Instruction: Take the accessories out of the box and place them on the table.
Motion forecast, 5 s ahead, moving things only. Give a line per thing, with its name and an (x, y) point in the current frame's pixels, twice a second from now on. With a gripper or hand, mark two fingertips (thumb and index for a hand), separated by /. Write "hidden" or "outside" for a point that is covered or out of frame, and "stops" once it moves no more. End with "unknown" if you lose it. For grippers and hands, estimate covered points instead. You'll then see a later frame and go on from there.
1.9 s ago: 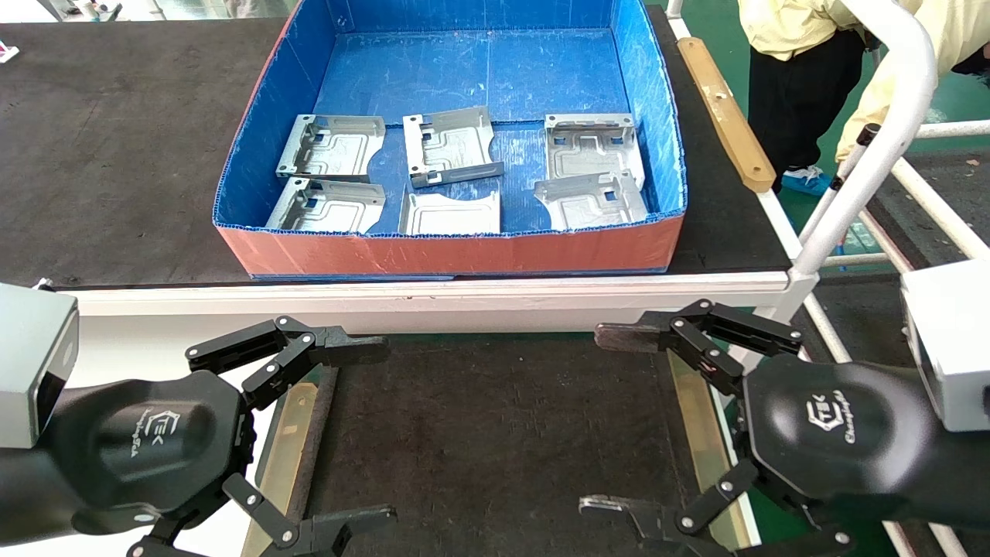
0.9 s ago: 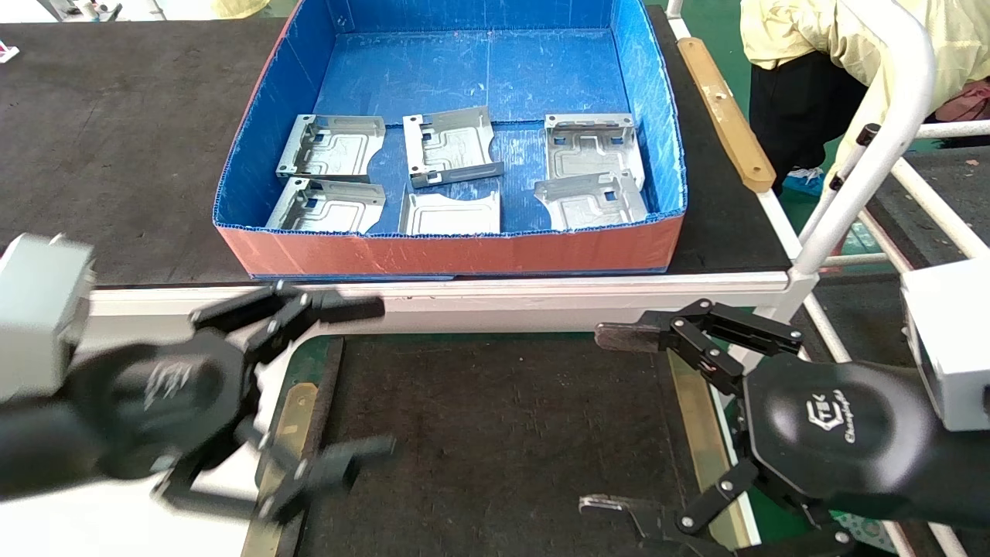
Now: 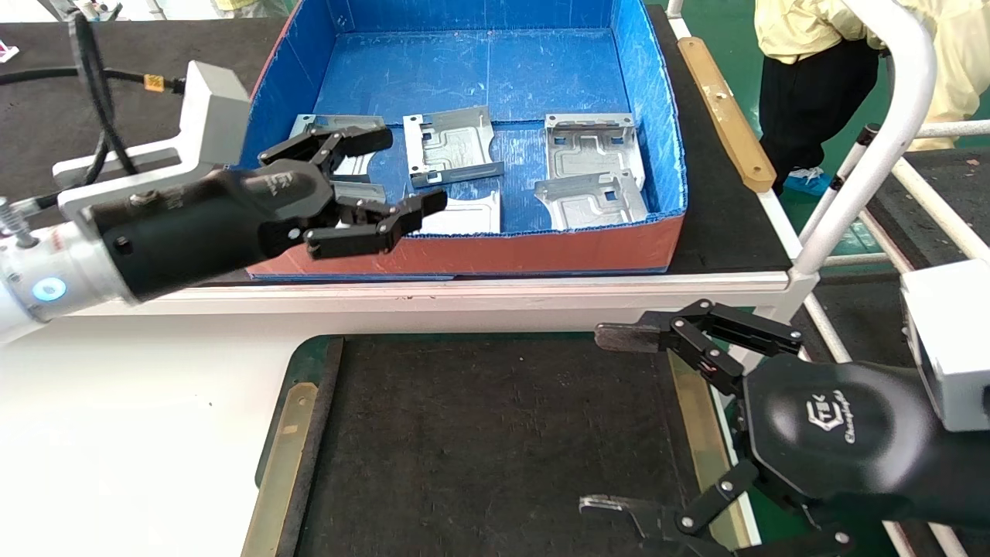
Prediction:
stamped metal bracket: (452, 147) (452, 147) (452, 147) (452, 147) (452, 147) (451, 148) (449, 149) (448, 149) (441, 147) (424, 155) (425, 145)
hand on the left: outside (806, 138)/(820, 152) (838, 179)/(848, 192) (827, 169)/(836, 183) (815, 159)/(824, 173) (818, 141)/(828, 155) (821, 122)/(831, 137) (829, 104)/(840, 120) (859, 88)/(866, 108) (875, 73)/(879, 92) (887, 58)/(892, 76)
robot's left gripper: (422, 184)/(379, 131) (411, 143)/(364, 100) (401, 150)/(354, 113) (421, 131)/(372, 100) (435, 118)/(386, 86) (422, 131)/(373, 103) (418, 135)/(368, 109) (418, 134)/(370, 109) (416, 130)/(379, 110) (407, 124)/(391, 116) (407, 111)/(398, 106)

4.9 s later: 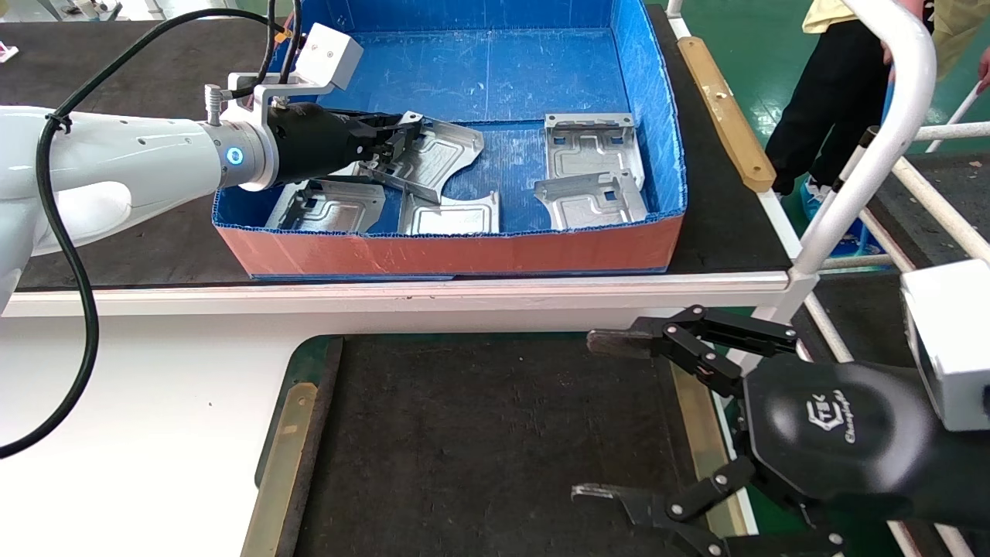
stamped metal bracket: (424, 156) (429, 102) (429, 99) (415, 225) (406, 388) (452, 468) (532, 484) (581, 476) (605, 458) (615, 449) (620, 446)
hand on the left: (886, 63)/(891, 82) (892, 37)/(897, 54) (888, 67)/(892, 83) (873, 50)/(881, 66) (817, 60)/(814, 79) (815, 57)/(814, 76) (834, 32)/(841, 51) (821, 14)/(829, 26) (804, 8)/(807, 15) (807, 29)/(797, 46) outside
hand on the right: (981, 74)/(978, 91) (984, 68)/(984, 80) outside outside outside (961, 56)/(962, 71) (974, 43)/(975, 59) (983, 35)/(984, 52) (979, 38)/(978, 54) (957, 41)/(953, 57) (949, 37)/(946, 54)
robot's left gripper: (406, 118)/(397, 113) (411, 61)/(402, 55) (406, 38)/(396, 29) (409, 143)/(402, 131) (416, 303)/(413, 287) (465, 399)/(463, 383) (541, 419)/(540, 405) (595, 426)/(594, 413) (610, 411)/(608, 399) (619, 398)/(617, 387) (623, 396)/(620, 385)
robot's right gripper: (625, 475)/(629, 355) (613, 453)/(617, 369) (605, 424)/(607, 392) (604, 411)/(605, 404) (604, 411)/(604, 405) (604, 412)/(605, 403) (605, 427)/(607, 390) (615, 457)/(619, 367) (626, 476)/(629, 354) stops

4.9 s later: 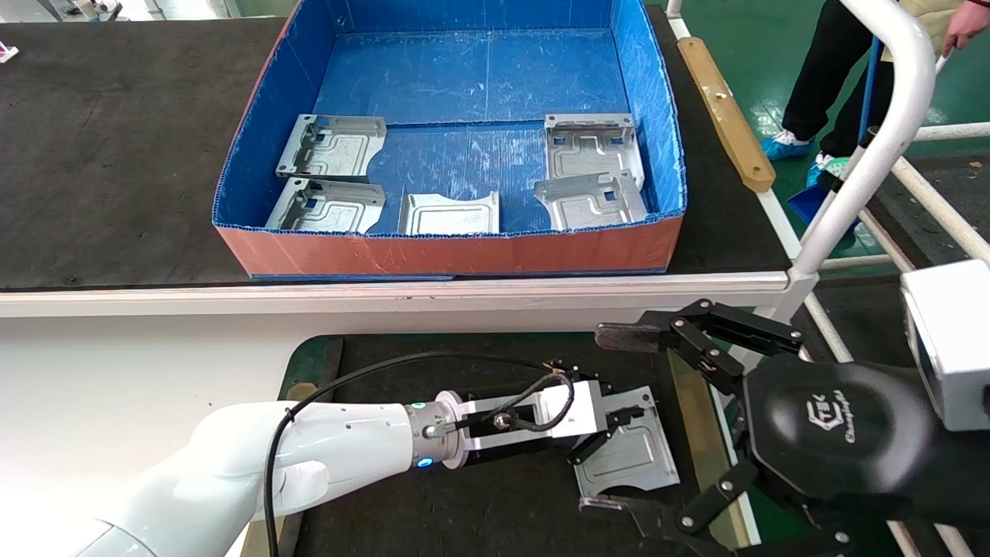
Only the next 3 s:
hand on the right: (948, 39)/(944, 56) (954, 30)/(953, 45) (961, 22)/(963, 35) (967, 14)/(973, 25) outside outside outside
robot's left gripper: (623, 396)/(620, 385) (622, 397)/(620, 383) (622, 407)/(616, 375) (618, 422)/(608, 366) (613, 446)/(598, 372) (598, 441)/(578, 361) (555, 419)/(530, 335)

